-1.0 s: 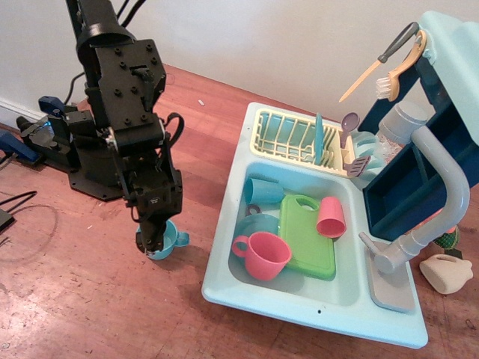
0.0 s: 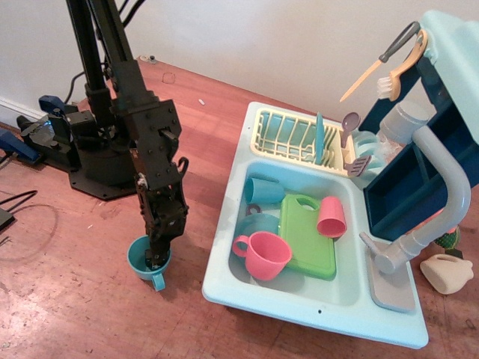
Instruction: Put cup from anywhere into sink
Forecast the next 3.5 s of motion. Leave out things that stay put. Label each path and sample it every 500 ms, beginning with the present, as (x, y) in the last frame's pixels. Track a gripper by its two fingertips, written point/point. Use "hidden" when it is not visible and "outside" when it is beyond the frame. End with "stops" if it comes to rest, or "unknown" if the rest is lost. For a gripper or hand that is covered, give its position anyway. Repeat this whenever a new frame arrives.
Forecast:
blue cup with handle: (150, 260) (153, 256) (156, 251) (185, 203) (251, 230) (285, 243) (273, 241) (273, 241)
black robot gripper: (155, 268)/(149, 261) (156, 267)/(150, 251) (156, 262)/(151, 244) (183, 213)/(178, 192) (253, 242)/(240, 217) (292, 246)/(274, 224) (291, 194)/(276, 188) (290, 168)/(274, 166)

